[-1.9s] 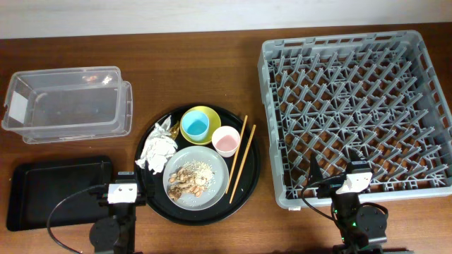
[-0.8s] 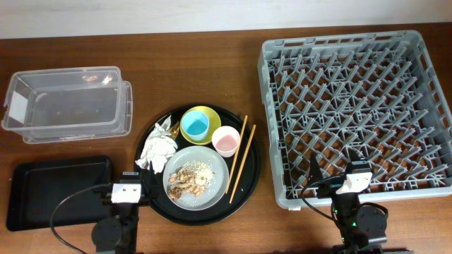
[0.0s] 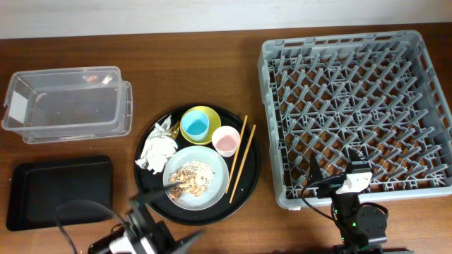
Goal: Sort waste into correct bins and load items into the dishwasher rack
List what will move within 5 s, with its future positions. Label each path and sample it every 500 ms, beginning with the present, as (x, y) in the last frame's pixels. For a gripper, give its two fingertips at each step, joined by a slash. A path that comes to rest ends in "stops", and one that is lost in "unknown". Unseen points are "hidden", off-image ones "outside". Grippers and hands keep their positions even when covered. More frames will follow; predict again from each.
crumpled white tissue: (162, 149) (162, 149) (162, 149) (162, 149) (162, 150) (154, 143) (143, 135) hidden hidden (80, 116) (81, 117)
crumpled white napkin: (153, 143) (153, 143) (153, 143) (153, 143) (153, 143) (153, 143) (153, 143) (153, 143) (153, 143) (152, 144) (133, 138)
left gripper: (181, 183)/(203, 231) (147, 153)/(184, 188) (168, 139)/(174, 168) (167, 130)/(165, 149) (165, 134)/(164, 145) (157, 132)/(155, 141) (146, 128)/(145, 135) (155, 118)/(152, 130) (164, 109)/(160, 125) (161, 125)/(158, 135) (139, 115)/(134, 124)

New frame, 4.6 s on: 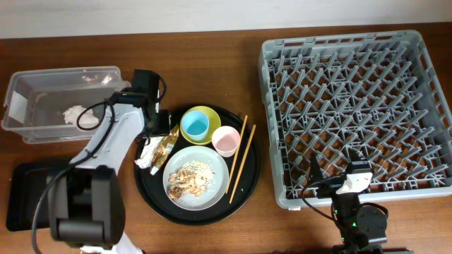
crumpled white napkin: (152, 145) (128, 136) (104, 127) (80, 119) stops
gold wrapper: (165, 148) (165, 148) (165, 148) (165, 148) (165, 148) (165, 148) (163, 150) (159, 152) hidden (93, 99) (93, 99)
left gripper: (160, 130)/(157, 138) (134, 111)/(129, 121) (109, 93)/(101, 103) (84, 75)/(73, 85) (117, 98)/(109, 112) (150, 121)/(145, 139) (167, 138)/(165, 153) (141, 124)/(136, 133) (97, 88)/(75, 101) (120, 101)/(67, 120) (193, 144)/(184, 165)

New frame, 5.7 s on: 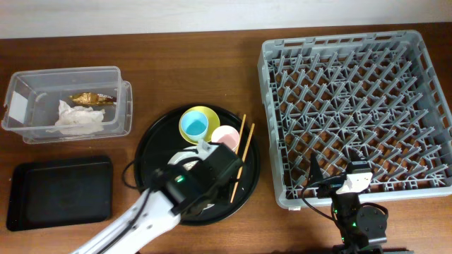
light grey plate: (196, 178) (196, 178) (194, 178) (194, 178) (189, 184) (173, 180) (122, 159) (73, 162) (58, 163) (61, 163) (63, 165)
food scraps and rice: (191, 181) (191, 181) (189, 180) (189, 179) (185, 184) (168, 181) (121, 166) (78, 172) (65, 183) (68, 192) (72, 197)
left gripper: (218, 185)/(228, 198) (221, 185)/(240, 196) (222, 186)/(232, 193) (222, 186)/(230, 192) (218, 189)/(226, 194) (204, 178)/(211, 182) (152, 143)/(158, 146) (86, 135)/(93, 140) (52, 144)/(58, 143) (43, 151)/(50, 145) (40, 153)/(47, 145)

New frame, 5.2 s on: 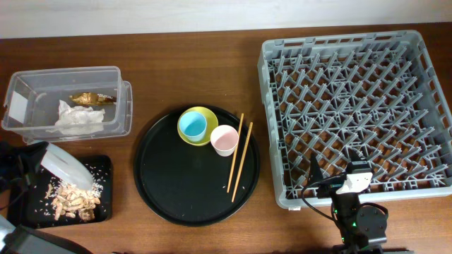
light grey plate: (64, 166) (85, 172) (153, 175) (177, 180) (183, 186) stops
left gripper: (39, 154)/(47, 145) (58, 158)/(65, 149) (157, 161)/(165, 157) (207, 179)/(214, 183) (192, 172)/(197, 181) (129, 151)/(106, 174) stops
right gripper: (312, 155)/(352, 151) (312, 155)/(352, 151) (312, 155)/(352, 151) (312, 155)/(352, 151) (312, 155)/(352, 151) (312, 156)/(348, 151) (310, 163)/(326, 152) (255, 156)/(255, 139) (212, 156)/(218, 139) (211, 157)/(221, 146) (215, 152)/(219, 147)

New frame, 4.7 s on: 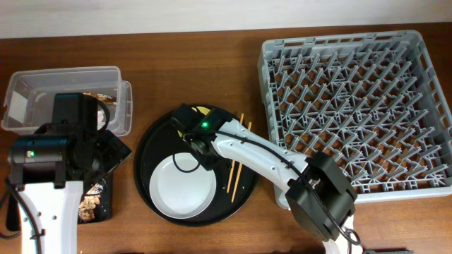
pink cup: hidden hidden hidden hidden (314, 78) (312, 88) (310, 90) (323, 102) (326, 105) stops
right gripper: (213, 155)/(220, 146) (216, 143)/(220, 138) (218, 121)/(222, 114) (284, 91)/(286, 86) (323, 75)/(322, 71) (320, 83)/(319, 78) (319, 87)/(319, 84) (365, 102)/(362, 95) (332, 94)/(327, 87) (336, 98)/(329, 90) (278, 113)/(271, 103)

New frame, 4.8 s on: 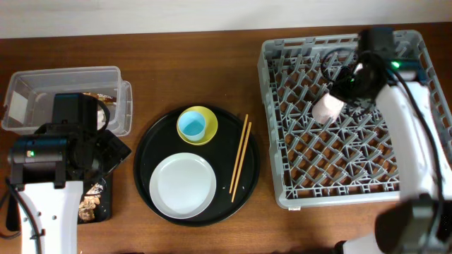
blue cup: (192, 126) (192, 126) (192, 126) (192, 126) (270, 103) (316, 103) (318, 126) (326, 131) (332, 137) (337, 141) (337, 141)
right gripper: (339, 100)/(331, 92) (187, 133)/(183, 119) (179, 143)/(189, 131) (182, 139)/(187, 133) (264, 105)/(264, 100) (316, 99)/(315, 94) (326, 121)/(326, 117) (336, 124)/(336, 119) (343, 126)/(342, 119) (348, 129)/(345, 120) (345, 134)/(339, 126)

